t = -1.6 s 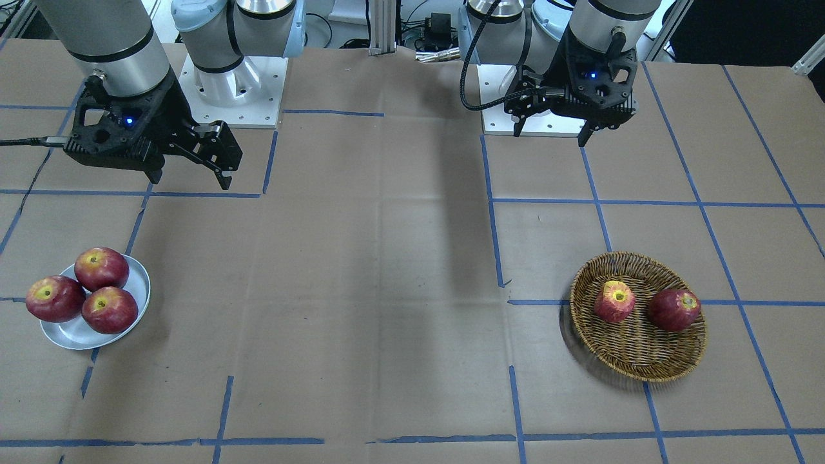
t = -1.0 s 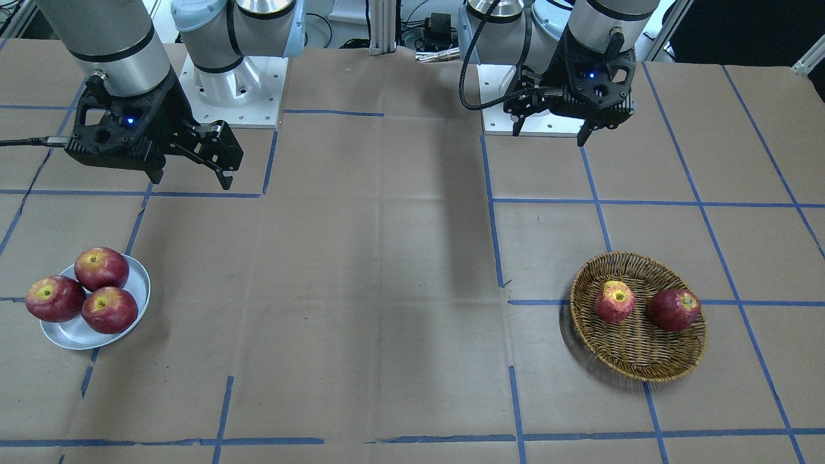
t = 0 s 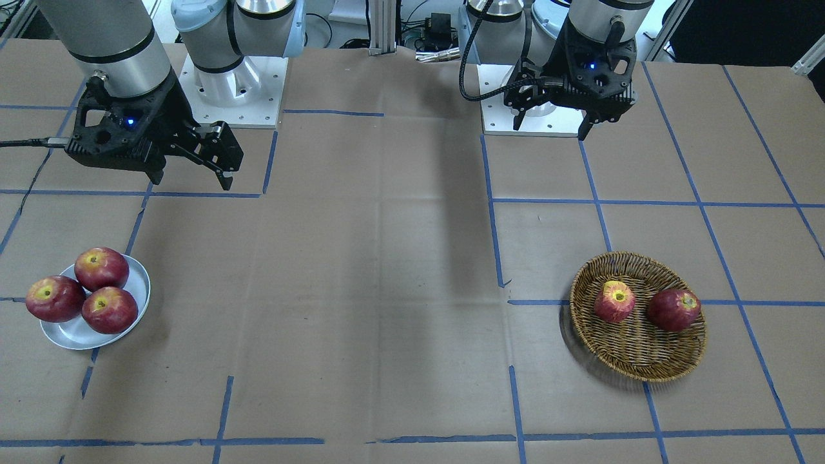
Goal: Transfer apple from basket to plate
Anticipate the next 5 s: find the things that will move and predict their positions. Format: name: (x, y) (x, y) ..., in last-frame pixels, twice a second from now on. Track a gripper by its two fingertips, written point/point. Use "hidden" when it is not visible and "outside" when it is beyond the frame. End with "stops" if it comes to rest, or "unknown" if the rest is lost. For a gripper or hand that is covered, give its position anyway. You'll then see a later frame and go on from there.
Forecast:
small red-yellow apple: (615, 302) (615, 302) (615, 302) (615, 302) (615, 302) (615, 302) (616, 303) (586, 304) (512, 304) (438, 303) (388, 303)
robot's left gripper: (577, 136)/(518, 127) (579, 140)/(521, 132) (612, 213)/(557, 200) (643, 280)/(592, 266) (646, 307)/(598, 295) (639, 308)/(594, 297) (631, 309)/(595, 301) (627, 309)/(602, 304) (573, 299)/(545, 296) (456, 298)/(429, 295) (393, 310)/(367, 307)

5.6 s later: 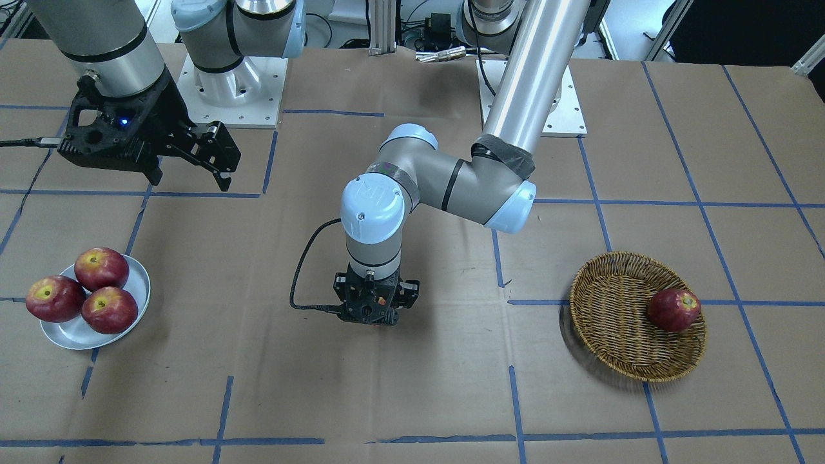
robot's left gripper: (392, 309)/(366, 307) (394, 308)/(367, 305) (402, 299)/(360, 295) (439, 261)/(385, 256) (535, 169)/(473, 161) (601, 136)/(538, 132) (605, 134)/(543, 130) (602, 135)/(541, 132) (597, 136)/(535, 132) (590, 130)/(528, 124) (590, 129)/(528, 124)
robot's right gripper: (225, 185)/(161, 179) (224, 185)/(161, 180) (224, 186)/(161, 180) (224, 185)/(161, 180) (223, 186)/(159, 180) (222, 187)/(157, 181) (293, 222)/(225, 220) (379, 255)/(318, 250) (409, 283)/(354, 279) (403, 300)/(352, 297) (397, 307)/(349, 304)

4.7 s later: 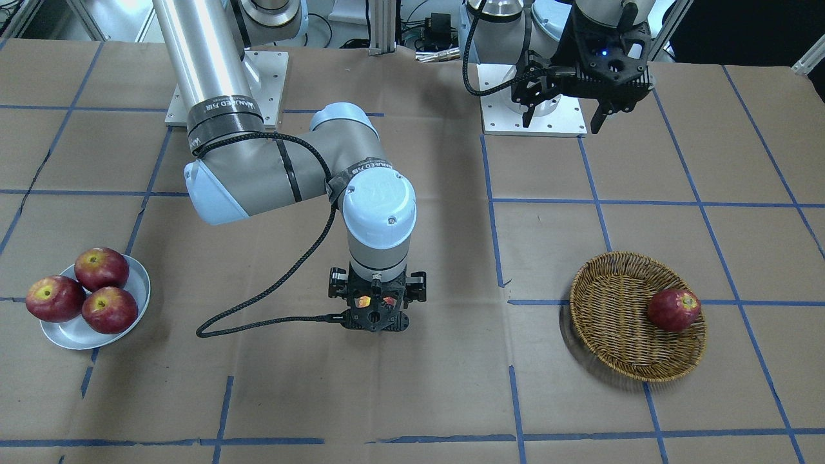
small red-yellow apple: (375, 305) (375, 305) (375, 305) (375, 305) (310, 301) (181, 293) (50, 284) (54, 282) (58, 280) (64, 279) (69, 278)
robot's right gripper: (400, 304)/(350, 302) (397, 307)/(350, 304) (394, 306)/(360, 304) (388, 309)/(362, 307) (356, 306)/(326, 303) (203, 290)/(168, 289) (70, 277)/(35, 281) (77, 279)/(45, 283) (86, 279)/(56, 284) (89, 279)/(57, 284) (80, 275)/(23, 283)

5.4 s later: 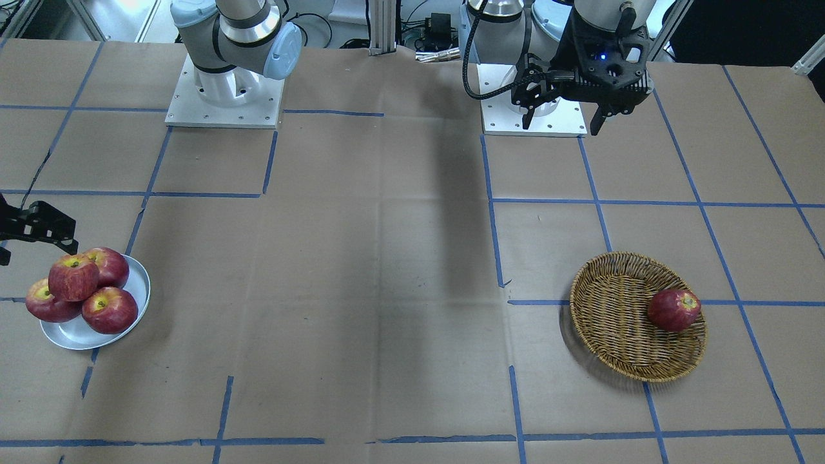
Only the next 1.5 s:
robot's right gripper: (73, 252)/(10, 261) (155, 208)/(89, 215) (221, 185)/(156, 190) (225, 183)/(160, 188)

